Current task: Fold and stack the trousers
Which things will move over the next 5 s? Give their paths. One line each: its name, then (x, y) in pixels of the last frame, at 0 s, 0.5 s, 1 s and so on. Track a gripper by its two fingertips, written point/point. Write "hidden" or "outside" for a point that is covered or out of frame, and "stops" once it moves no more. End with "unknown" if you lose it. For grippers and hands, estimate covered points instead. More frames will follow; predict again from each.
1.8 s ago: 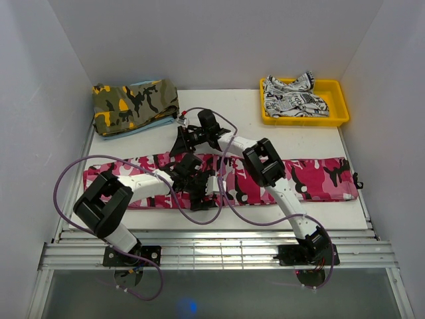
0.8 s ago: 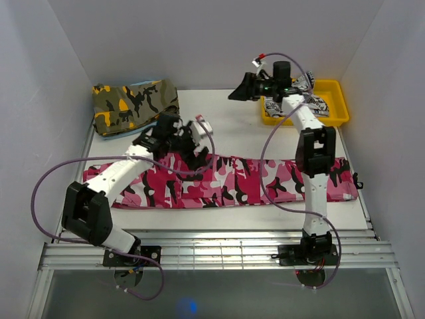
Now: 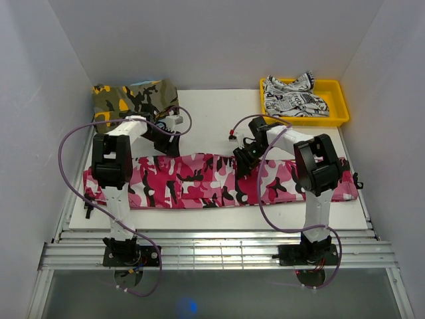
robot's left gripper: (172, 155)/(180, 159) (175, 161)/(177, 162) (174, 144)/(174, 144) (156, 126)/(170, 138) (121, 138)/(138, 144) (108, 175)/(123, 176) (110, 177)/(128, 178) (110, 162)/(129, 164) (117, 163)/(134, 166) stops
robot's right gripper: (238, 178)/(240, 177) (238, 178)/(240, 177) (241, 180)/(242, 179) (242, 182)/(243, 181) (261, 169)/(271, 163) (322, 161)/(339, 162) (338, 189)/(356, 192) (341, 195)/(343, 195) (342, 171)/(343, 171) (338, 171)/(339, 171) (341, 193)/(360, 196)

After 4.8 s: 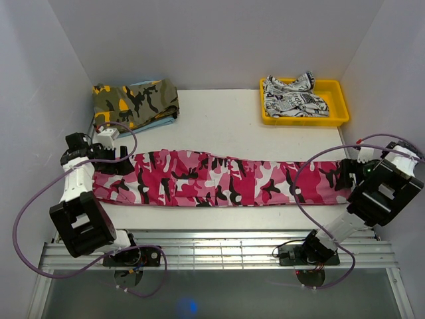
pink camouflage trousers: (217, 180) (217, 180) (216, 180) (213, 178) (192, 178) (185, 179) (179, 179) (178, 179) (177, 180) stops
robot's left gripper: (116, 166)/(134, 169) (116, 165)/(133, 167) (115, 160)/(132, 162) (119, 168)/(135, 168) (121, 175)/(137, 173) (124, 180)/(140, 177) (124, 181)/(140, 178) (126, 180)/(141, 177) (151, 161)/(163, 163) (174, 174)/(183, 173) (181, 175)/(181, 175)
robot's right gripper: (337, 189)/(353, 191) (340, 187)/(357, 194) (336, 189)/(339, 190) (331, 165)/(331, 165) (262, 163)/(262, 162) (217, 164)/(218, 164) (194, 168)/(195, 168) (180, 178)/(190, 177) (230, 158)/(243, 154) (252, 189)/(266, 190) (250, 191)/(260, 194)

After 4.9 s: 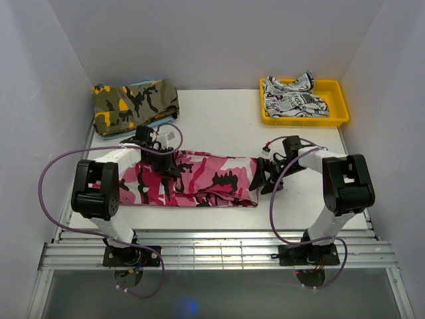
pink camouflage trousers: (174, 180) (174, 180) (174, 180) (173, 180) (173, 180) (191, 176) (205, 173) (205, 173) (206, 173) (218, 169) (212, 171)
robot's left gripper: (178, 176)/(181, 175) (181, 178)/(182, 178) (175, 186)/(177, 186) (161, 173)/(176, 177) (173, 192)/(182, 193) (173, 182)/(185, 182) (159, 172)/(173, 173) (123, 163)/(137, 157) (113, 173)/(127, 167) (134, 181)/(134, 181) (140, 182)/(140, 182)
robot's right gripper: (249, 190)/(261, 193) (253, 195)/(260, 197) (259, 200)/(259, 200) (254, 188)/(262, 192) (253, 190)/(254, 190) (270, 181)/(270, 181) (284, 184)/(293, 188) (282, 180)/(287, 185) (287, 179)/(287, 179) (299, 154)/(299, 154) (256, 145)/(256, 145)

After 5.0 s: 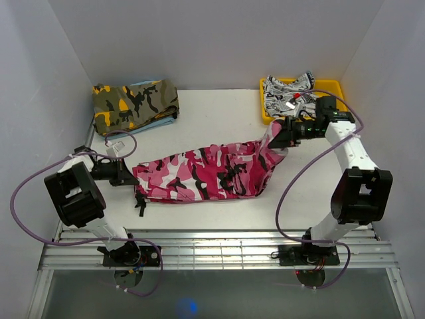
pink camouflage trousers: (212, 171) (203, 172) (194, 172) (187, 176) (183, 177) (180, 176) stops
robot's left gripper: (139, 182)/(139, 182) (141, 183)/(141, 183) (142, 185)/(142, 185) (144, 184)/(144, 184) (144, 183)/(144, 183) (144, 182)/(144, 182) (142, 185)/(146, 180) (117, 177)/(127, 169) (141, 157)/(153, 159) (141, 180)/(145, 181) (124, 180)/(138, 182)
robot's right gripper: (268, 146)/(268, 146) (213, 152)/(213, 152) (180, 154)/(180, 154) (164, 171)/(164, 171) (155, 178)/(155, 178) (150, 180)/(150, 180) (141, 178)/(147, 176) (144, 166)/(152, 161) (206, 143)/(209, 140) (211, 168)/(211, 168) (204, 185)/(204, 185)

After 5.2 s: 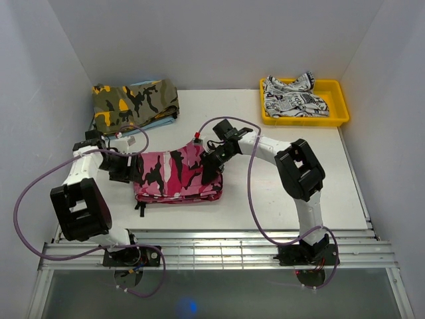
robot's left gripper: (130, 181)/(143, 181) (138, 183)/(140, 183) (138, 183)/(138, 183) (132, 178)/(132, 178) (133, 181)/(133, 181) (134, 182)/(134, 182) (124, 154)/(133, 155) (145, 181)/(146, 179) (137, 168)/(142, 164) (137, 163)/(141, 157) (115, 147)/(125, 141)
robot's right gripper: (202, 183)/(202, 183) (209, 166)/(210, 163) (218, 165)/(219, 163) (217, 168)/(218, 166) (200, 173)/(201, 170) (201, 180)/(204, 178) (204, 173)/(204, 168) (205, 197)/(207, 199) (197, 178)/(199, 176) (192, 161)/(197, 159) (200, 143)/(207, 134)

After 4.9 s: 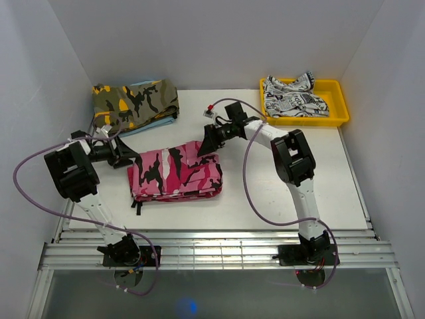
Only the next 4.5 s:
robot's left gripper: (133, 161)/(139, 154) (94, 145)/(107, 139) (135, 176)/(140, 174) (130, 166)/(139, 163) (138, 160)/(145, 158) (141, 155)/(142, 154) (127, 163)/(128, 163) (132, 165)/(132, 165) (133, 153)/(143, 144) (94, 146)/(105, 137)
robot's right gripper: (198, 154)/(203, 152) (170, 156)/(176, 137) (222, 146)/(233, 139) (223, 157)/(231, 159) (220, 156)/(225, 161) (213, 157)/(217, 162) (212, 156)/(218, 162) (213, 152)/(222, 147) (189, 142)/(197, 126) (159, 194)/(162, 173)

